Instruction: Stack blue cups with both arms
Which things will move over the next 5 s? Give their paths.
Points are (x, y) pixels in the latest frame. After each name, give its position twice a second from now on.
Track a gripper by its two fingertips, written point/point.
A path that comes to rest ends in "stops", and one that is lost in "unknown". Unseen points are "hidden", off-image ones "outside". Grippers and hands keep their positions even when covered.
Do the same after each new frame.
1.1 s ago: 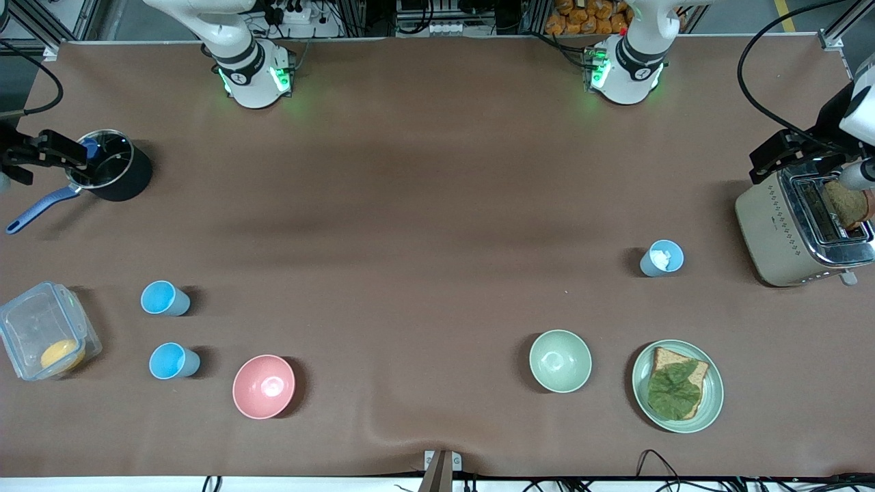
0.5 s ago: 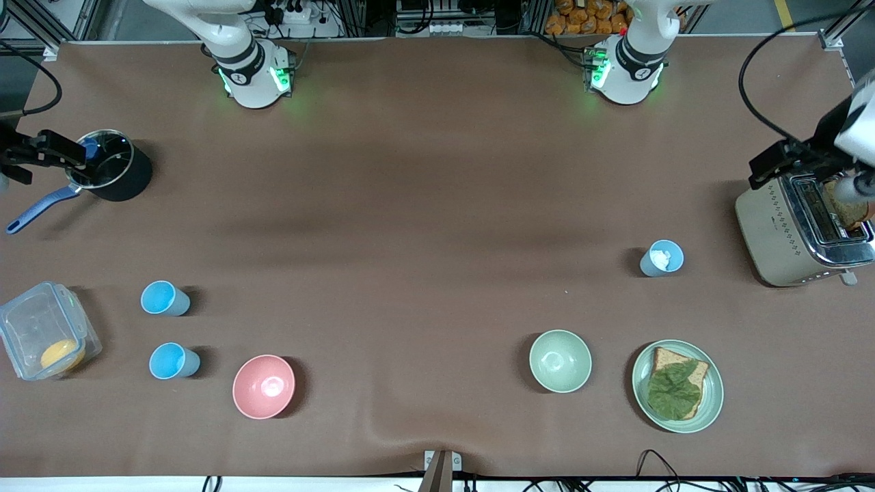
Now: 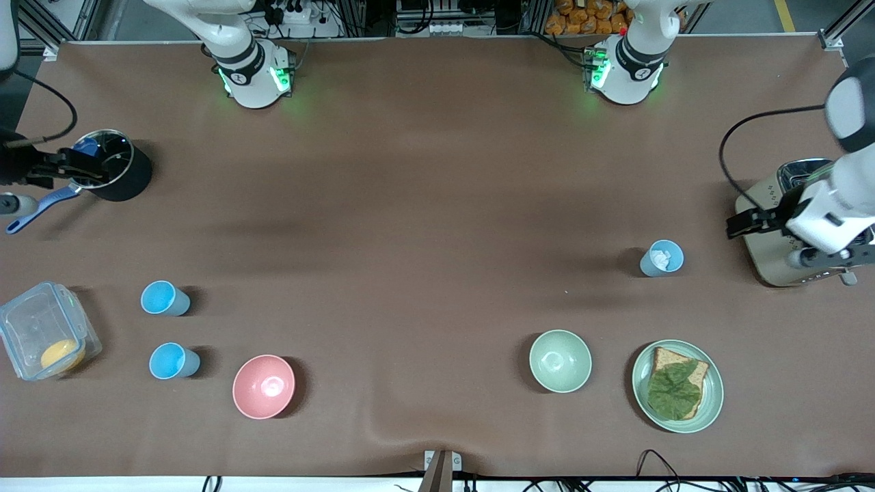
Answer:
pale blue cup with white contents: (662, 258) (662, 258) (662, 258) (662, 258) (624, 266) (511, 239) (453, 219) (444, 220) (435, 221) stops
bright blue cup: (165, 298) (165, 298) (165, 298) (165, 298) (165, 298) (165, 298) (166, 297) (174, 282) (181, 267) (230, 247) (351, 218)
robot's left gripper: (729, 236)/(778, 233) (690, 249)/(731, 246) (676, 256)/(712, 253) (674, 258)/(689, 257) (641, 268)/(642, 268) (518, 233)/(519, 232) (464, 213)/(465, 213) (440, 217)/(441, 217) (428, 228)/(450, 219) (479, 235)/(522, 222) (607, 245)/(660, 234)
robot's right gripper: (56, 183)/(107, 178) (85, 174)/(131, 169) (96, 196)/(135, 194) (123, 243)/(157, 240) (110, 278)/(146, 268) (121, 304)/(156, 289) (131, 309)/(165, 293) (149, 300)/(158, 295) (153, 287)/(154, 286) (212, 251)/(213, 251) (312, 230)/(314, 229)

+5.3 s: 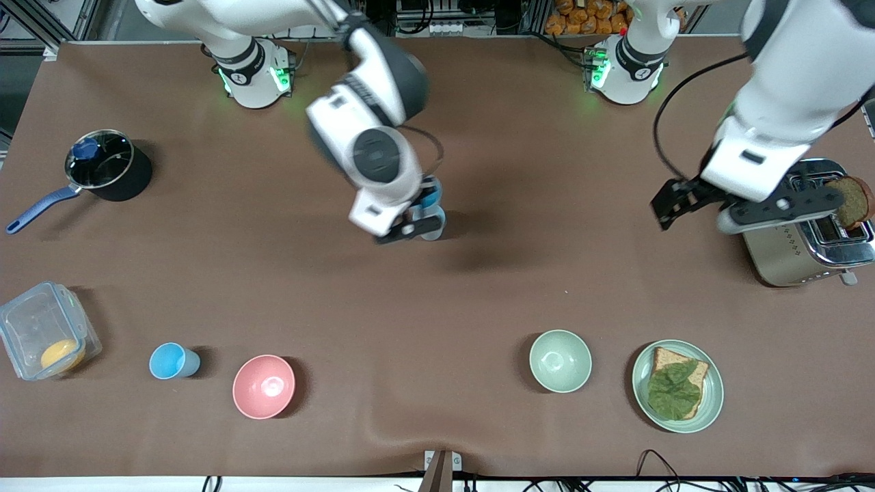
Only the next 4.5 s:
robot's left gripper: (664, 225)/(720, 215) (726, 189)/(785, 181) (718, 175)/(777, 168) (719, 173)/(778, 168) (712, 175)/(771, 171) (705, 174)/(763, 170) (712, 174)/(771, 171) stops
robot's right gripper: (406, 201)/(407, 200) (412, 205)/(413, 205) (415, 205)/(416, 205) (418, 206)/(420, 206) (407, 209)/(426, 206) (351, 219)/(393, 213) (241, 235)/(287, 227) (112, 200)/(162, 194) (69, 159)/(120, 155) (57, 157)/(110, 153)

